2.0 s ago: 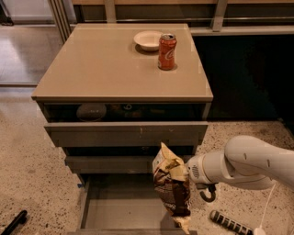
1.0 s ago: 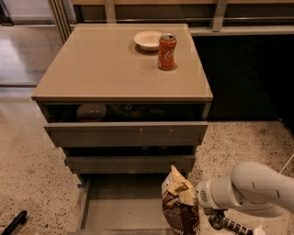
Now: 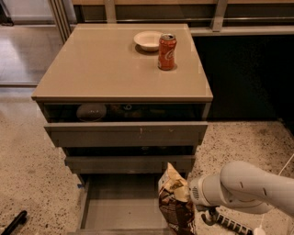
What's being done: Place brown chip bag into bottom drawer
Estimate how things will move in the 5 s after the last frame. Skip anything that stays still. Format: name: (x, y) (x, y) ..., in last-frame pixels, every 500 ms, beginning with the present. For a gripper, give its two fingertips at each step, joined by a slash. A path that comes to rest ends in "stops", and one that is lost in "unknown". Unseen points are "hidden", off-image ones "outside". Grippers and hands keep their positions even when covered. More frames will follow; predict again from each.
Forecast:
brown chip bag: (177, 204) (174, 202) (175, 200) (177, 197) (176, 190) (175, 196) (173, 207) (178, 213) (183, 217) (189, 223) (194, 229)
gripper: (181, 197)/(181, 191) (176, 194)/(176, 188) (177, 192)/(177, 186) (179, 188)/(179, 182) (177, 179)/(177, 174) (177, 186)/(177, 180) (175, 199)/(175, 193) (181, 208)/(181, 202) (187, 214)/(186, 208) (193, 225)/(192, 221) (199, 233)/(198, 233)

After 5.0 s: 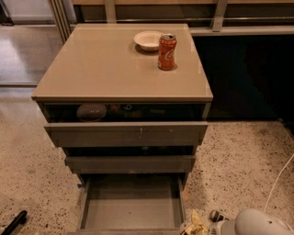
brown chip bag: (194, 229) (193, 227) (182, 226) (183, 230) (181, 228) (179, 224) (176, 218) (174, 212) (173, 210) (174, 212) (179, 209)
gripper: (199, 233)/(198, 233) (199, 233)/(198, 232) (187, 233)/(187, 230) outside outside (184, 225)/(183, 219) (182, 217)/(181, 211) (179, 205)/(179, 199) (178, 201)/(178, 195) (180, 204)/(180, 198) (186, 199)/(186, 193)

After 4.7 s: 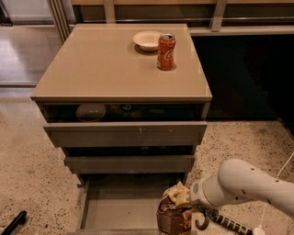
brown chip bag: (175, 213) (181, 207) (198, 210) (196, 215) (188, 227) (196, 228) (197, 226) (188, 217) (188, 213) (190, 208) (189, 197)
gripper: (181, 205)/(180, 199) (189, 195)/(189, 189) (207, 197)/(207, 191) (205, 206)/(205, 200) (195, 228)/(194, 222) (202, 231)/(202, 225) (205, 227)/(205, 221) (198, 209)/(197, 203) (199, 201)/(198, 196) (203, 195)/(202, 190) (204, 181)/(203, 176)

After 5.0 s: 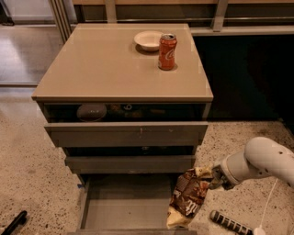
brown chip bag: (189, 197) (190, 193) (197, 196) (196, 210) (205, 218) (209, 220) (201, 225) (196, 229) (199, 230) (191, 227) (186, 228)
gripper: (204, 181)/(203, 176) (206, 177)/(204, 172) (212, 181)/(211, 176) (211, 198)/(210, 193) (218, 209)/(217, 204) (222, 213)/(220, 208) (212, 222)/(211, 217) (205, 231)/(204, 225) (210, 232)/(209, 227) (201, 227)/(199, 222) (195, 230)/(193, 225)

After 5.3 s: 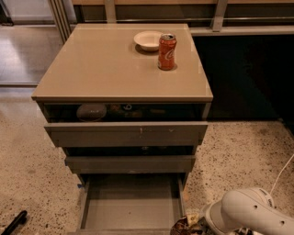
brown chip bag: (186, 228) (179, 225) (177, 220) (178, 218) (175, 214) (172, 210) (177, 214) (185, 223) (194, 232) (189, 232) (187, 231)
gripper: (195, 230)/(193, 225) (188, 224)/(186, 219) (186, 216)/(184, 210) (188, 214)/(186, 208) (186, 206)/(184, 200) (183, 198)/(181, 192) (187, 205)/(186, 200) (195, 220)/(193, 217) (203, 233)/(201, 233) (197, 233)/(196, 233) (195, 233)/(193, 232)

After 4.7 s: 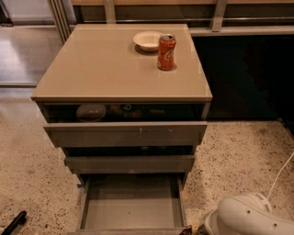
brown chip bag: (187, 232) (187, 231) (188, 231) (189, 225) (189, 219) (189, 219) (190, 219) (196, 224) (206, 230) (204, 232) (203, 233)
gripper: (196, 233)/(194, 233) (195, 233)/(193, 232) (197, 233)/(195, 233) (198, 224)/(195, 221) (199, 214)/(196, 208) (199, 214)/(196, 208) (199, 214)/(196, 208) (203, 224)/(200, 219) (213, 233)/(210, 230) outside outside

